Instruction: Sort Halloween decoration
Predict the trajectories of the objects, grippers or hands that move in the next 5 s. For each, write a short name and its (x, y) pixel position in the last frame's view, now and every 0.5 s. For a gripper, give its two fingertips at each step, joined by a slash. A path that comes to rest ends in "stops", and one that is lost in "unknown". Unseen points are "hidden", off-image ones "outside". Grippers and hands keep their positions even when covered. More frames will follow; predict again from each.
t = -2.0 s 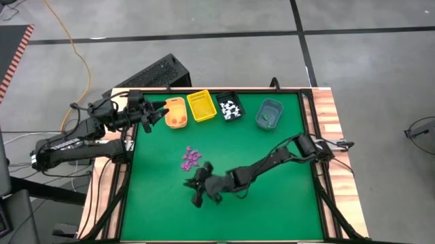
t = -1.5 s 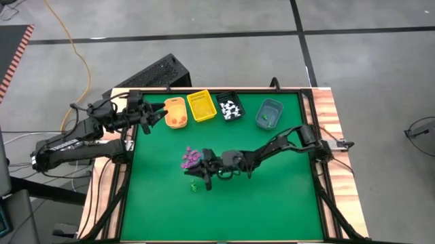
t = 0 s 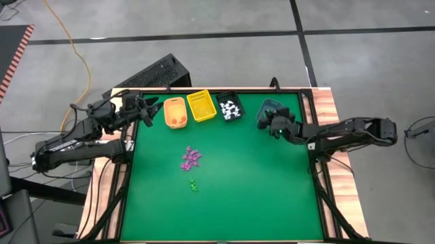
robot's left gripper: (159, 98)/(163, 102) (159, 99)/(164, 103) (159, 99)/(164, 104) (160, 101)/(164, 105) (164, 106)/(166, 111) (164, 107)/(167, 112) stops
robot's right gripper: (266, 111)/(267, 111) (263, 109)/(269, 108) (250, 113)/(256, 111) (230, 145)/(235, 139) (205, 166)/(210, 159) (188, 176)/(192, 168) (189, 181)/(193, 174) (193, 181)/(197, 174) (195, 175)/(200, 170) (191, 175)/(195, 170) (192, 180)/(196, 175)

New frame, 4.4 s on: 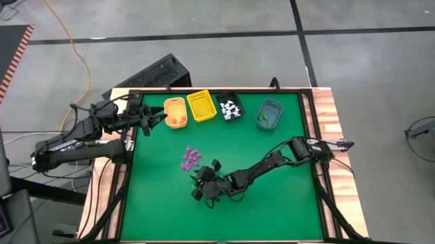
green toy spider: (192, 182) (194, 181) (195, 179) (199, 167) (203, 150) (206, 140) hidden hidden hidden hidden hidden
robot's left gripper: (165, 108)/(167, 114) (165, 108)/(167, 114) (165, 108)/(167, 114) (165, 108)/(167, 114) (164, 107)/(167, 113) (163, 104)/(166, 109) (159, 100)/(164, 104) stops
robot's right gripper: (191, 176)/(195, 171) (191, 178)/(195, 173) (195, 180)/(199, 176) (197, 178)/(197, 178) (196, 162)/(196, 161) (215, 131)/(215, 131) (247, 118)/(247, 118) (265, 111)/(266, 111) (264, 109)/(269, 109) (245, 115)/(250, 112) (221, 152)/(225, 146)

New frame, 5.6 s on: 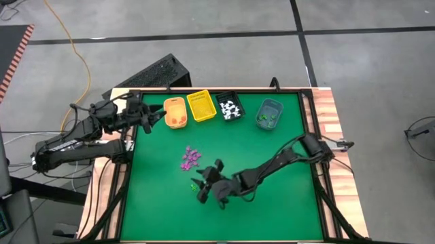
green toy spider: (194, 188) (194, 188) (194, 188) (194, 188) (194, 187) (191, 187) (188, 187) (186, 188) (183, 175) (180, 163) (177, 150)
robot's right gripper: (193, 178)/(197, 171) (188, 186)/(193, 179) (191, 186)/(196, 179) (191, 187)/(195, 181) (193, 190)/(197, 184) (196, 192)/(199, 187) (197, 191)/(198, 189) (185, 189)/(186, 189) (180, 180)/(181, 179) (177, 163)/(177, 162) (178, 150)/(178, 149)

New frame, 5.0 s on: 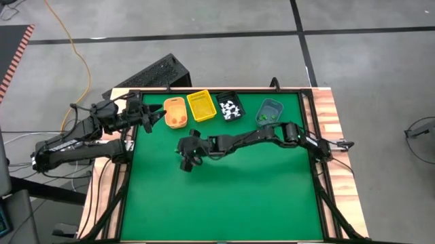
green toy spider: (177, 150) (192, 120) (207, 89) (234, 83) (259, 95) (270, 107) (272, 112) hidden hidden (266, 118) (266, 118)
robot's left gripper: (163, 106)/(166, 111) (161, 103)/(165, 107) (160, 102)/(165, 106) (159, 100)/(163, 104) stops
robot's right gripper: (178, 150)/(178, 149) (185, 115)/(186, 114) (204, 86)/(205, 85) (234, 79)/(234, 79) (259, 93)/(260, 93) (269, 106)/(269, 106) (270, 111)/(272, 110) (262, 107)/(266, 104) (243, 118)/(246, 112) (227, 139)/(229, 132) (202, 154)/(202, 147)

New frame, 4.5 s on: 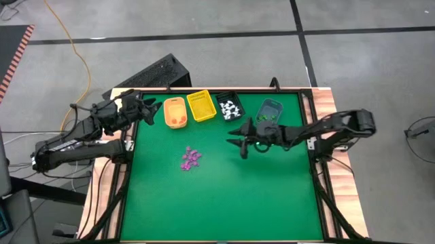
purple Halloween decoration: (198, 155) (198, 155) (198, 155) (198, 155) (198, 155) (198, 155) (198, 155) (197, 155) (197, 154) (196, 152) (194, 131)
robot's right gripper: (227, 139)/(229, 132) (202, 154)/(202, 147) (199, 160)/(199, 153) (201, 157)/(200, 151) (201, 159)/(200, 154) (201, 159)/(200, 153) (199, 159)/(199, 153) (199, 158)/(199, 154) (199, 156)/(199, 156) (197, 154)/(197, 153) (195, 139)/(196, 138)

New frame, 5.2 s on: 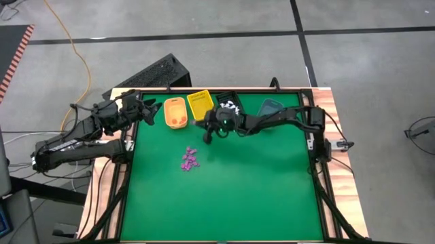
purple Halloween decoration: (194, 123) (196, 114) (199, 105) (200, 104) (200, 104) (199, 106) hidden hidden hidden (198, 108) (198, 108)
robot's right gripper: (196, 124)/(196, 123) (201, 97)/(202, 97) (201, 104)/(202, 104) (202, 105)/(202, 105) (201, 106)/(202, 105) (200, 107)/(202, 106) (201, 106)/(202, 104) (201, 108)/(204, 101) (192, 130)/(193, 122) (195, 153)/(192, 144) (194, 153)/(190, 145)

